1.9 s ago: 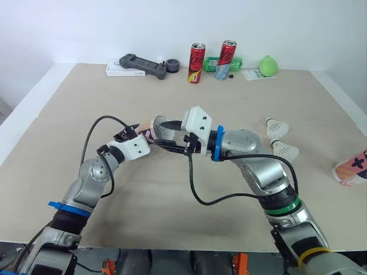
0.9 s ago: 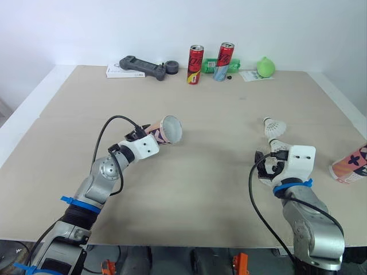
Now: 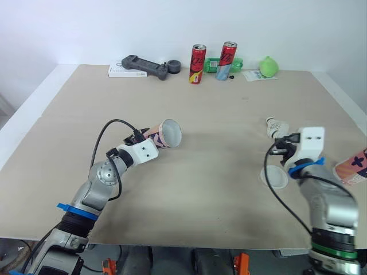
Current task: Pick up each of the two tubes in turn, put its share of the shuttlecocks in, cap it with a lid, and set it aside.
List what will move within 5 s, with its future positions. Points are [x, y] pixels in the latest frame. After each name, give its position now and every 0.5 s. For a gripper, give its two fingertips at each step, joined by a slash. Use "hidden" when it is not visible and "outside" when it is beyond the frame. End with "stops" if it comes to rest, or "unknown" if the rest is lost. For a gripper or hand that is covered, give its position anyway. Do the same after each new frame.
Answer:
white shuttlecock: [287, 143] [191, 131] [178, 131] [176, 132] [174, 132] [174, 132] [173, 132] [173, 132] hidden hidden hidden
white shuttlecock: [276, 127] [276, 127] [276, 127] [276, 127] [273, 127] [258, 125] [222, 120] [192, 117] [184, 122] [175, 128] hidden
right gripper: [280, 148]/[284, 146] [186, 141]/[190, 138] [172, 139]/[181, 121] [217, 134]/[233, 125] [253, 130]/[272, 127] [256, 127]/[261, 124] [222, 127]/[226, 124] [193, 126]/[196, 124] [185, 126]/[188, 121] [177, 125]/[179, 117] [169, 132]/[168, 122]

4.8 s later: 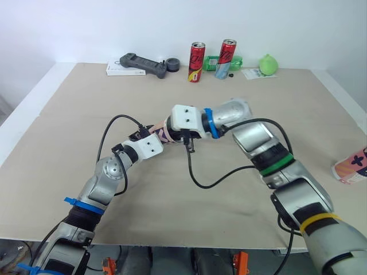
pink patterned shuttlecock tube: [162, 132] [161, 130] [165, 123] [174, 134] [179, 151] [179, 151] [179, 151] [184, 150] stops
white shuttlecock: hidden hidden [170, 115] [172, 117] [179, 135] [179, 135] [179, 135] hidden hidden hidden hidden
round white plastic lid: [274, 175] [274, 175] [274, 175] [274, 175] [277, 174] [277, 174] [276, 175] [212, 140] [188, 129] [188, 131] [187, 132]
left gripper: [154, 125]/[160, 140] [153, 124]/[159, 138] [159, 120]/[171, 132] [170, 132]/[191, 142] [174, 148]/[194, 159] [174, 148]/[194, 159] [174, 148]/[194, 159] [177, 149]/[196, 160] stops
right gripper: [167, 131]/[167, 127] [172, 135]/[170, 116] [204, 142]/[206, 117] [256, 156]/[268, 140] [262, 155]/[278, 143] [270, 171]/[284, 159] [274, 169]/[276, 167] [206, 131]/[207, 127] [180, 120]/[181, 115] [182, 124]/[182, 112] [185, 128]/[182, 103]

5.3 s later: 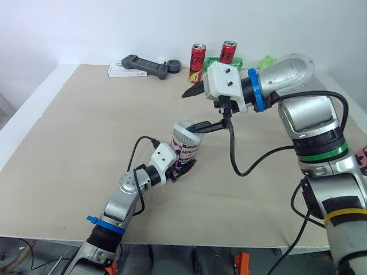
right gripper: [186, 129]/[182, 97] [177, 137]/[171, 106] [171, 137]/[168, 118] [174, 124]/[174, 120] [180, 116]/[179, 113] [182, 117]/[181, 114] [181, 119]/[181, 116] [181, 122]/[180, 118] [181, 122]/[179, 118] [182, 124]/[174, 98] [181, 131]/[177, 118]

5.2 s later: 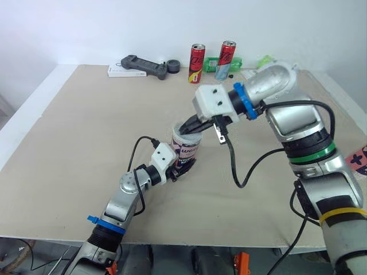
pink patterned shuttlecock tube: [185, 150] [185, 150] [185, 150] [177, 150] [171, 149] [170, 147] [177, 144] [220, 132] [313, 132] [318, 134] [314, 132]
round white plastic lid: [187, 133] [187, 133] [186, 133] [177, 132] [170, 132] [169, 131] [179, 126] [227, 115] [327, 116] [336, 116] [330, 113]
left gripper: [177, 149]/[196, 159] [177, 149]/[196, 160] [177, 149]/[196, 160] [171, 147]/[188, 164] [142, 152]/[157, 169] [134, 150]/[150, 167] [136, 147]/[153, 164] [155, 139]/[171, 158] [211, 128]/[225, 150] [202, 134]/[216, 156] [153, 143]/[169, 158]
right gripper: [180, 134]/[179, 130] [181, 138]/[180, 135] [184, 135]/[182, 117] [200, 167]/[205, 146] [173, 170]/[182, 150] [163, 166]/[174, 146] [167, 159]/[178, 147] [205, 144]/[220, 139] [289, 141]/[308, 139] [289, 143]/[311, 144] [247, 165]/[270, 159]

